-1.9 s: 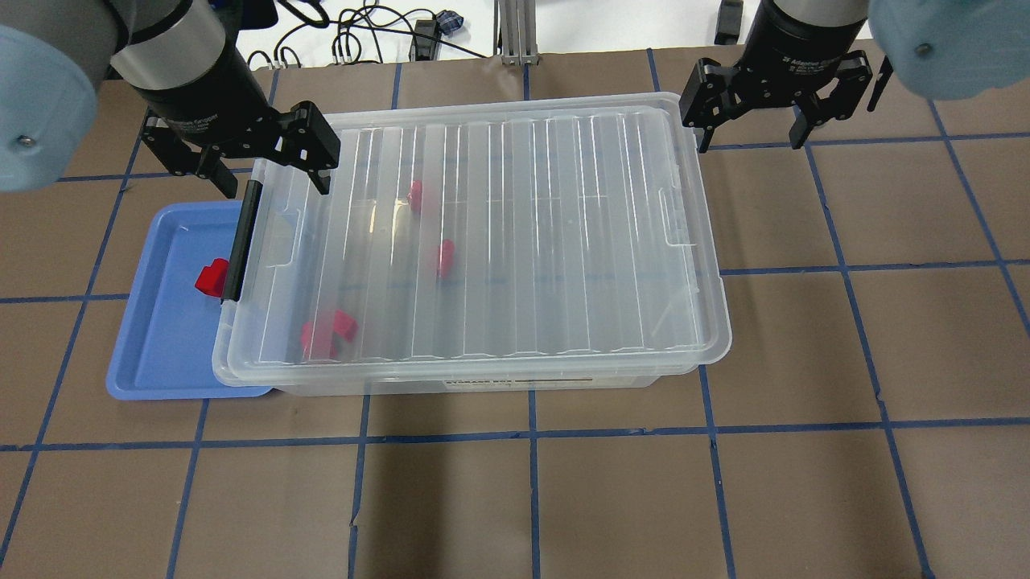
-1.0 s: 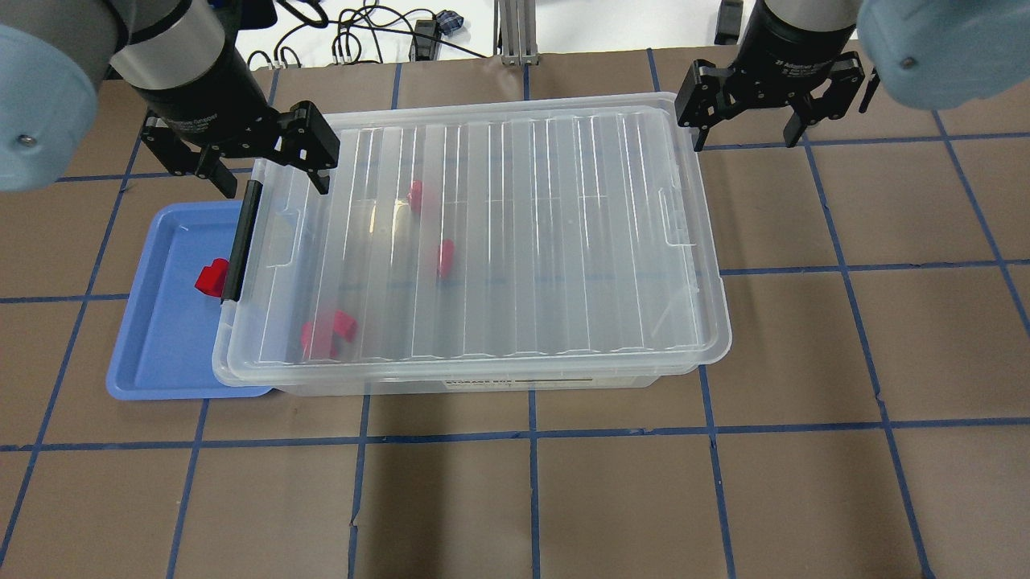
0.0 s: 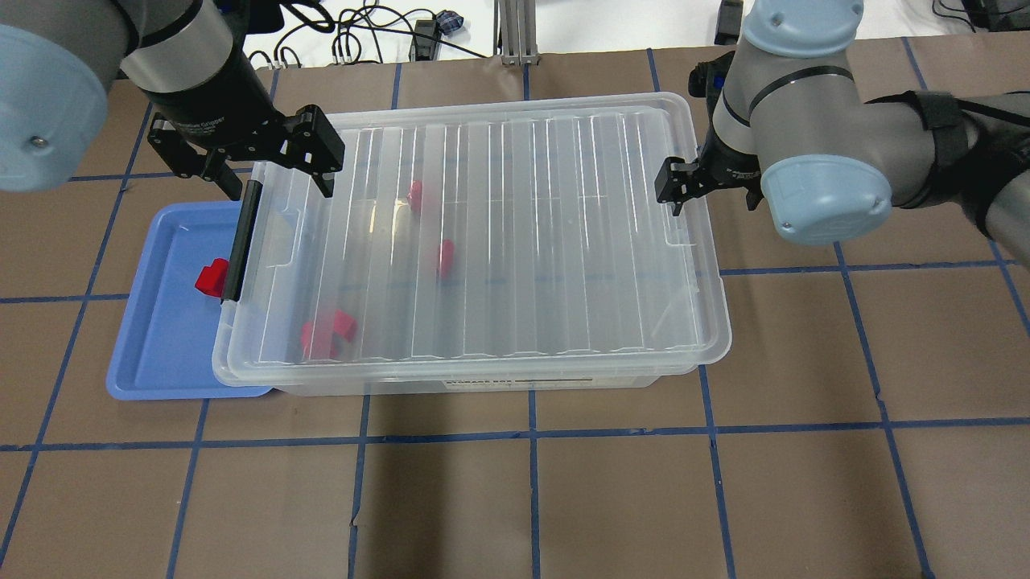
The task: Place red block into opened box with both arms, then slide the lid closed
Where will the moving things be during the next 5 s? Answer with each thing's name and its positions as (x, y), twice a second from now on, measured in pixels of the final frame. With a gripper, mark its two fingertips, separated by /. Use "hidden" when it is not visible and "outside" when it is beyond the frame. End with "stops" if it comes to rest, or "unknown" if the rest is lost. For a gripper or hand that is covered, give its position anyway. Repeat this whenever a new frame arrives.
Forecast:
clear plastic lid: (472, 235) (503, 233) (536, 232) (588, 232) (615, 232) (633, 232) (642, 232) stops
red block: (212, 278) (212, 278) (212, 278) (212, 278) (212, 278) (212, 278) (212, 278) (212, 278) (212, 278) (212, 275) (181, 230)
robot's left gripper: (243, 193)/(327, 189) (243, 194)/(327, 191) (243, 194)/(327, 190) (240, 191)/(324, 187) (217, 184)/(301, 184) (99, 204)/(172, 207) (105, 225)/(159, 241) (157, 253)/(203, 269) (181, 270)/(224, 285) (189, 283)/(217, 291) (172, 259)/(189, 263)
robot's right gripper: (681, 207)/(750, 203) (718, 209)/(790, 201) (765, 211)/(841, 206) (824, 212)/(903, 213) (856, 216)/(937, 221) (865, 210)/(950, 216) (798, 157)/(886, 163) (685, 161)/(770, 172) stops

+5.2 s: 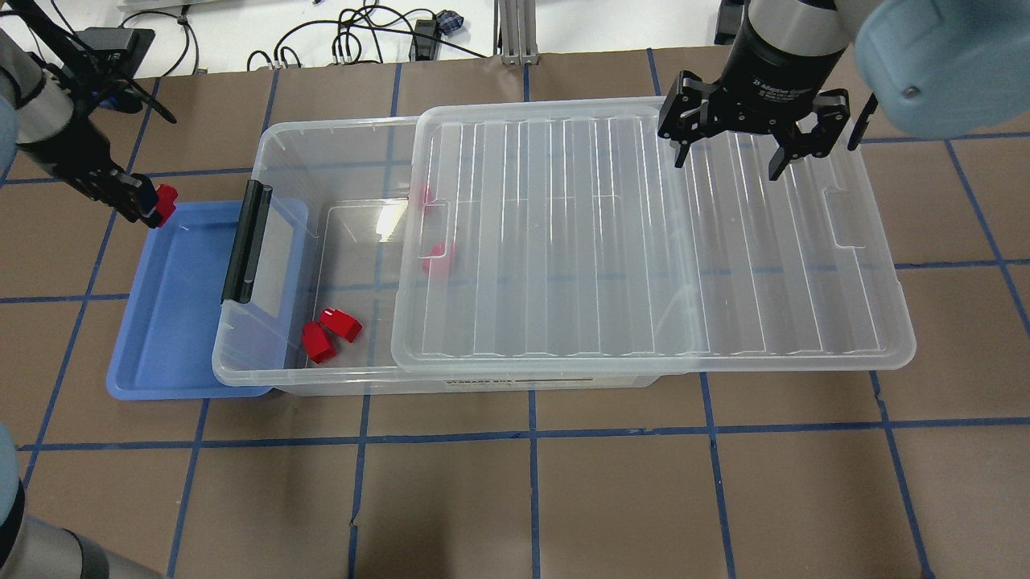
clear plastic lid: (642, 232) (642, 232) (642, 232) (642, 232) (642, 232) (642, 232) (642, 232) (642, 232) (639, 231) (609, 230) (544, 231)
red block: (161, 203) (202, 157) (296, 185) (332, 229) (347, 262) (361, 286) stops
robot's left gripper: (143, 223)/(161, 227) (183, 167)/(203, 173) (286, 195)/(308, 200) (321, 236)/(342, 240) (338, 269)/(358, 271) (341, 283)/(366, 286) (313, 244)/(369, 250) (275, 181)/(342, 186) (238, 167)/(316, 174) (239, 188)/(317, 193) (265, 223)/(344, 224)
robot's right gripper: (684, 160)/(770, 173) (683, 159)/(768, 172) (683, 159)/(769, 172) (685, 159)/(770, 172) (724, 150)/(809, 162) (838, 145)/(924, 150) (927, 185)/(1016, 185) (927, 235)/(1008, 235) (903, 251)/(980, 251) (863, 246)/(937, 243) (793, 239)/(866, 234)

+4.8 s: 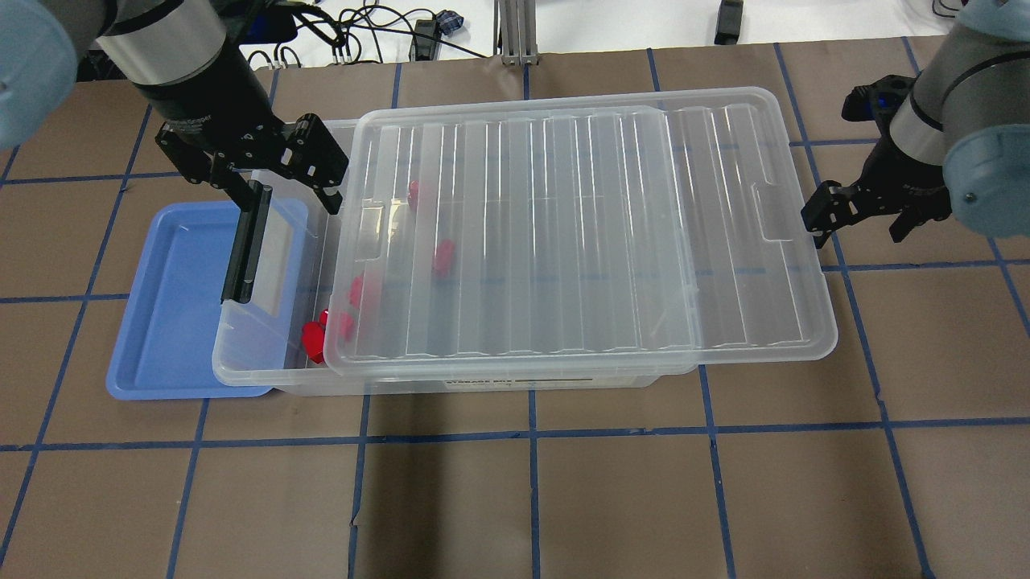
clear plastic lid: (573, 230) (511, 232) (495, 233) stops
robot's left gripper: (255, 207)/(333, 209) (262, 241)/(344, 243) (272, 224)/(349, 227) (257, 220)/(335, 224) (243, 194)/(322, 199) (239, 181)/(319, 187) (255, 202)/(332, 208) (249, 198)/(327, 204) stops
robot's right gripper: (823, 242)/(897, 237) (754, 235)/(825, 227) (737, 232)/(808, 224) (746, 187)/(825, 180) (725, 155)/(813, 152) stops

